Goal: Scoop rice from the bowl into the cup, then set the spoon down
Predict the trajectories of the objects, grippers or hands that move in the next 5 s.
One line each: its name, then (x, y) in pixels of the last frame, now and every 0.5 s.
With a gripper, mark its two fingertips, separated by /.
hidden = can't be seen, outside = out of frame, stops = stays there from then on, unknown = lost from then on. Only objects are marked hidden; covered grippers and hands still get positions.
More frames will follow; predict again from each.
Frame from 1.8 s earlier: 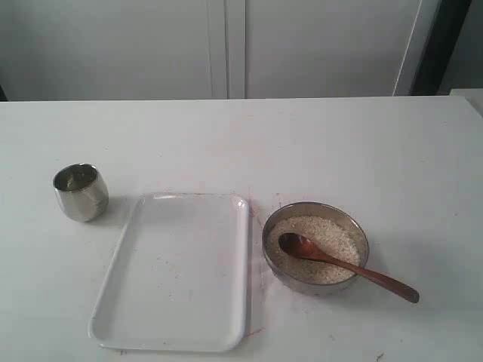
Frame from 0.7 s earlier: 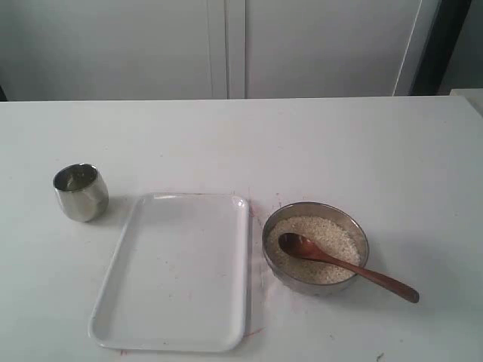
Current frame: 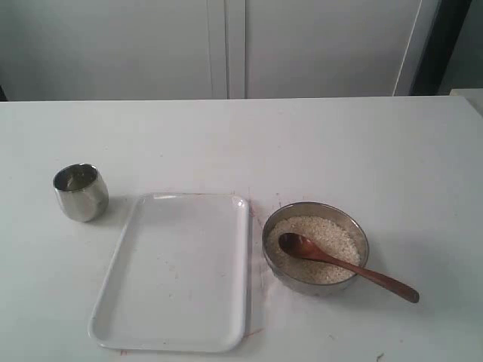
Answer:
robot's right gripper: outside outside outside outside outside (474, 49)/(474, 49) (431, 237)/(431, 237) (412, 326)/(427, 289) (390, 316)/(409, 269) (385, 308)/(403, 263) (383, 311)/(399, 270)

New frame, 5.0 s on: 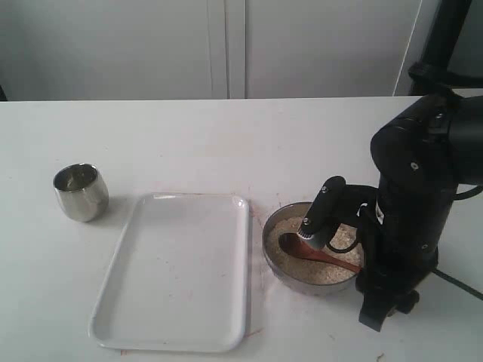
brown wooden spoon: (347, 266) (347, 266) (346, 268) (354, 262) (355, 217) (369, 193) (373, 202) (367, 224) (363, 239) (356, 246) (346, 254)
robot's right gripper: (383, 311)/(399, 270) (386, 304)/(397, 277) (389, 298)/(395, 283) (398, 294)/(404, 280) (411, 242)/(415, 226) (427, 187)/(428, 170) (455, 179)/(448, 162) (419, 184)/(409, 169) (415, 202)/(405, 187) (413, 226)/(405, 210) (401, 241)/(397, 224)

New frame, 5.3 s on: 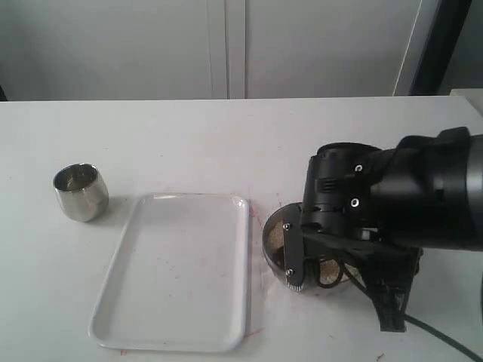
brown wooden spoon: (341, 261) (352, 253) (353, 235) (350, 243) (347, 250) (346, 254) (347, 255) (349, 241) (335, 233) (308, 222) (253, 193)
robot's right gripper: (397, 262)/(395, 244) (411, 252)/(408, 235) (409, 212)/(403, 196) (410, 211)/(402, 196) (408, 226)/(400, 210) (397, 243)/(390, 227) (401, 251)/(398, 234) (403, 247)/(402, 230) (386, 257)/(390, 240) (368, 250)/(375, 233) (304, 213)/(311, 198)

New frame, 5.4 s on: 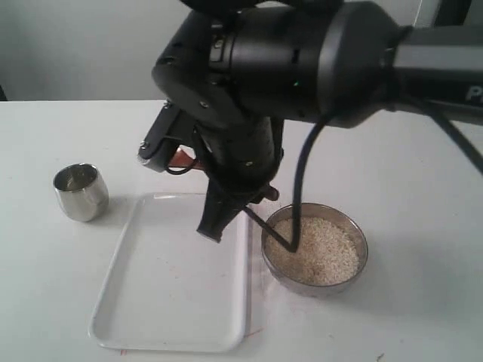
brown wooden spoon: (209, 170) (149, 157) (128, 160) (125, 173) (117, 174) (112, 176) hidden hidden (115, 139) (115, 129) (113, 125)
robot's right gripper: (253, 198)/(259, 183) (199, 185)/(206, 171) (176, 186)/(182, 173) (170, 194)/(177, 181) (159, 180)/(166, 168) (149, 164)/(152, 151) (158, 157)/(160, 145) (155, 151)/(156, 138) (157, 144)/(158, 132) (160, 130)/(159, 118) (156, 132)/(156, 119)

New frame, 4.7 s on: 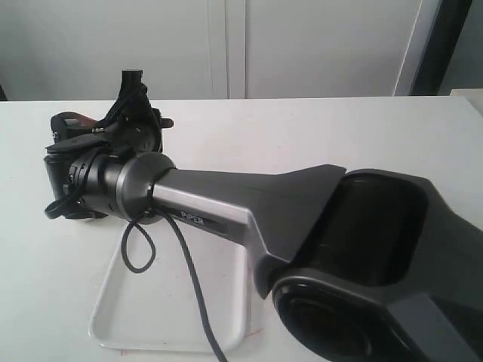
brown wooden spoon: (115, 124) (114, 123) (110, 130) (131, 142) (165, 164) (169, 230) (172, 264) (177, 275) (179, 281) stops
robot's right gripper: (160, 128)/(160, 116) (157, 137)/(158, 125) (134, 165)/(147, 155) (90, 165)/(111, 161) (170, 203)/(189, 200) (165, 270)/(184, 267) (174, 304)/(191, 300) (182, 317)/(198, 311) (188, 326)/(204, 320) stops

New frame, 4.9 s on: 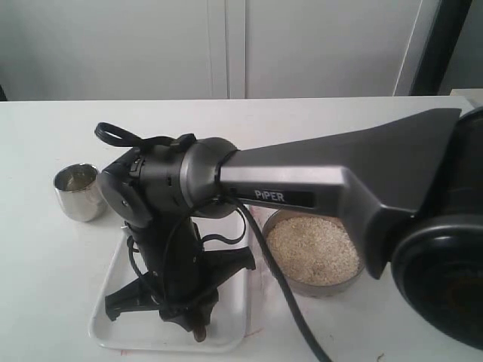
robot's right gripper: (190, 330)/(205, 323) (179, 331)/(211, 318) (140, 243)/(156, 239) (135, 105)/(136, 105) outside outside outside outside outside outside outside

